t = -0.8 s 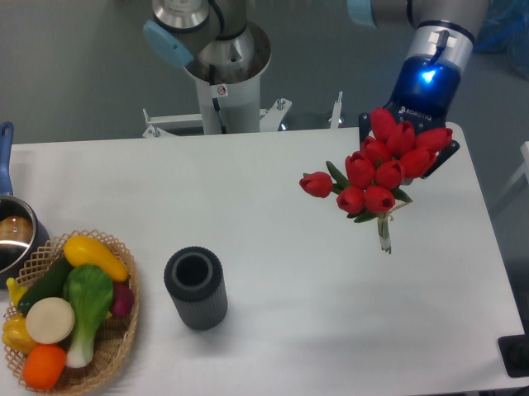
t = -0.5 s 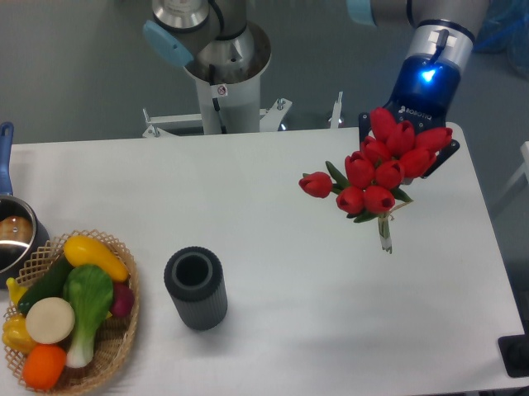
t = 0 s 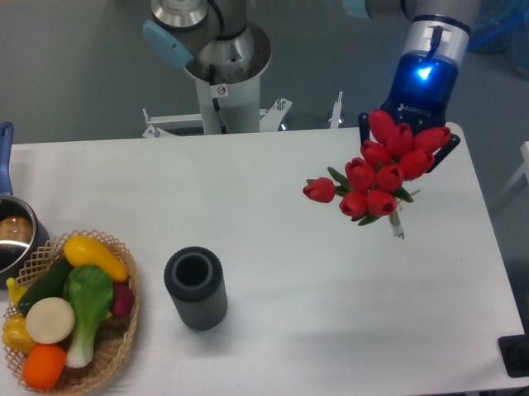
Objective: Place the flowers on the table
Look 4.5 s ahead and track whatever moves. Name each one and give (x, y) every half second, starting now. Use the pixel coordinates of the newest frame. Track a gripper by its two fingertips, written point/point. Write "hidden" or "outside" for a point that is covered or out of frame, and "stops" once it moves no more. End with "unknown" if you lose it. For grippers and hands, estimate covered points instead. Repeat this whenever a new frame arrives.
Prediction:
red tulip bouquet: (384, 173) (364, 196) (343, 219) (326, 239) (319, 250) (312, 260) (316, 273) (323, 287) stops
gripper: (395, 197)/(378, 192) (392, 202)/(376, 199) (366, 228)/(353, 224) (339, 241)/(327, 236) (323, 254)/(313, 248) (322, 264)/(312, 258) (327, 268)/(311, 259) (348, 275)/(308, 253) (371, 254)/(324, 240) (412, 240)/(358, 231)

